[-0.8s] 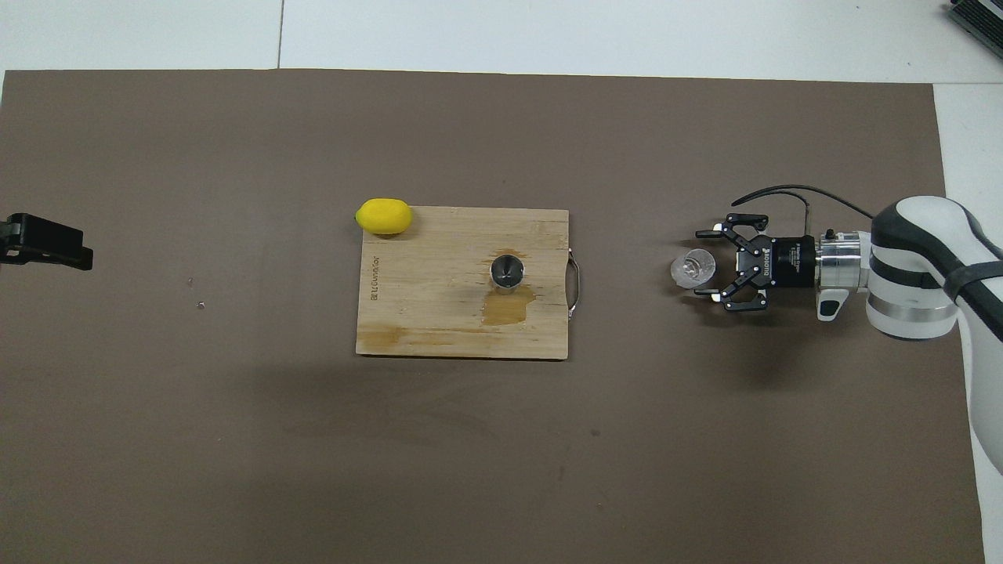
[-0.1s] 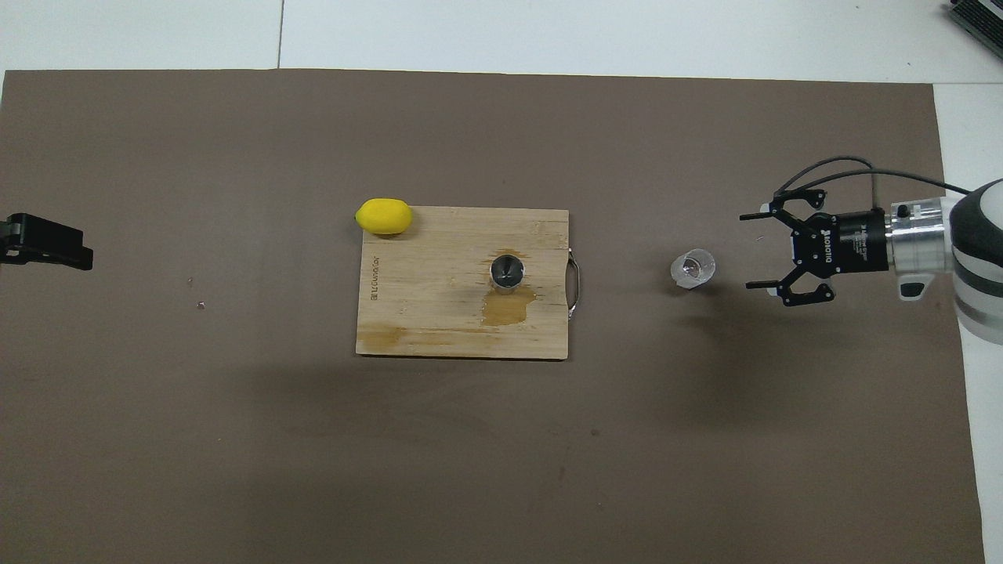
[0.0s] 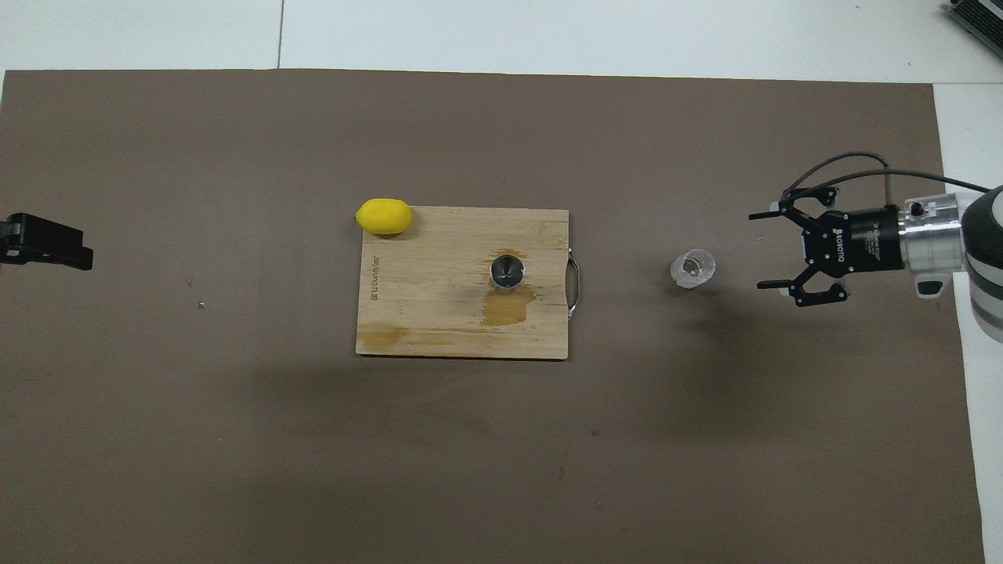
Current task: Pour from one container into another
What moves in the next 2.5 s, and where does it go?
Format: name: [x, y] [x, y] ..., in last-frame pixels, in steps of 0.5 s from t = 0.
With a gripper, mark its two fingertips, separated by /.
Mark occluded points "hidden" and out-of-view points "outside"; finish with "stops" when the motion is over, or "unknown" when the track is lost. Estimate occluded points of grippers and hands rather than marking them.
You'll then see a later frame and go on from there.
robot's right gripper: [756, 281]/[748, 219] [807, 268]/[768, 216] [894, 261]/[823, 232] [982, 282]/[892, 265] stops

